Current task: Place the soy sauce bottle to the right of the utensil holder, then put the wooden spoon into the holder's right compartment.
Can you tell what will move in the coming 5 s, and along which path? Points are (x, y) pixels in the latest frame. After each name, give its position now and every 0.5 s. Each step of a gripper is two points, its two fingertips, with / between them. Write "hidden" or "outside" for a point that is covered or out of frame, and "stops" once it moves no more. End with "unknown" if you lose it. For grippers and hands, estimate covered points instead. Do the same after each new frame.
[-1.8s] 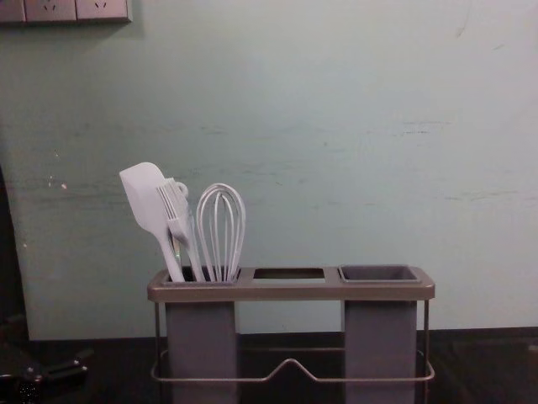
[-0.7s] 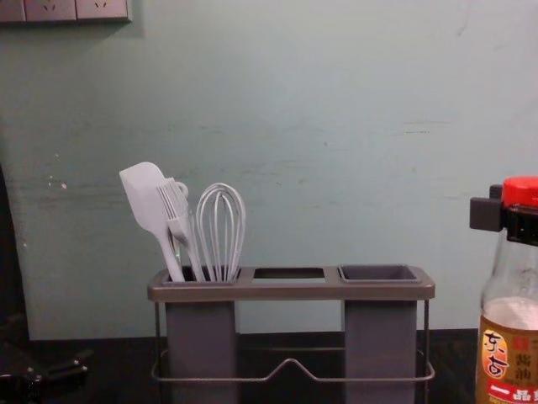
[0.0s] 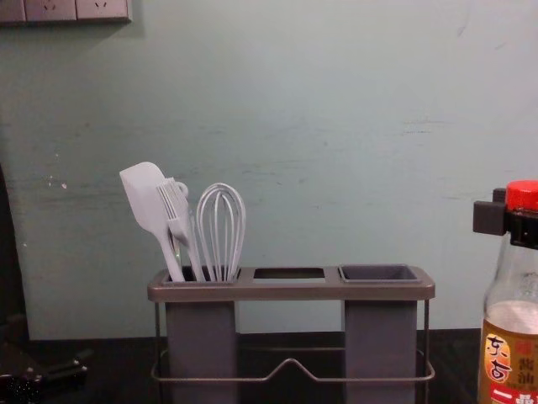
soy sauce bottle with red cap: (520, 314) (521, 315) (522, 318) (515, 323) (498, 325) (485, 332) (472, 338) (467, 341) stops
right gripper: (482, 217)/(499, 202) (482, 218)/(500, 203) (485, 224)/(503, 209) (481, 235)/(500, 223) (467, 243)/(488, 234) (454, 254)/(481, 244) (441, 265)/(474, 254) (445, 269)/(484, 254) (461, 269)/(505, 248) (466, 333)/(508, 306) (469, 392)/(517, 382)

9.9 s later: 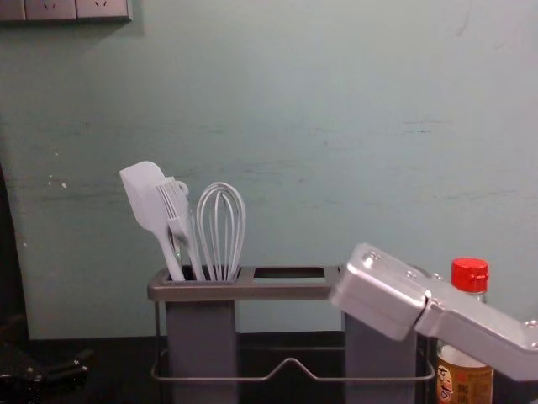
wooden spoon: hidden (397, 401) (448, 266) (465, 193) (435, 169) (401, 145) (375, 140) (363, 155) (365, 191) (368, 219) (370, 236)
right gripper: outside (328, 397)/(360, 345) (365, 205)/(406, 173) (398, 114)/(456, 90) (376, 96)/(433, 77) (348, 78)/(403, 61) (326, 78)/(379, 61) (316, 96)/(369, 79) (319, 134)/(372, 117) (321, 164)/(376, 146) (323, 182)/(378, 164)

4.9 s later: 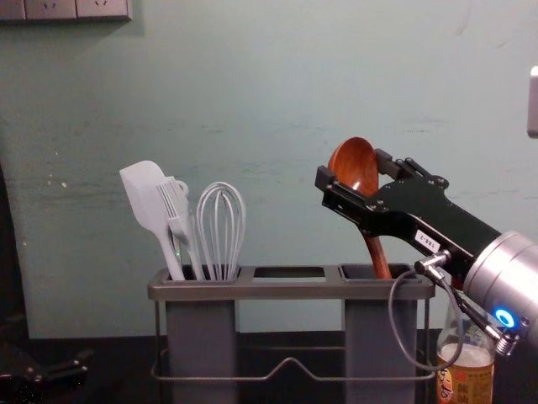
wooden spoon: (369, 232) (372, 251) (365, 261) (359, 271) stops
right gripper: (323, 178)/(377, 160) (325, 198)/(380, 179) (342, 190)/(402, 169) (358, 182)/(424, 159) (425, 202)/(491, 173) (479, 236)/(536, 203) (496, 280)/(536, 249) (514, 325)/(536, 294) (509, 326)/(536, 295) stops

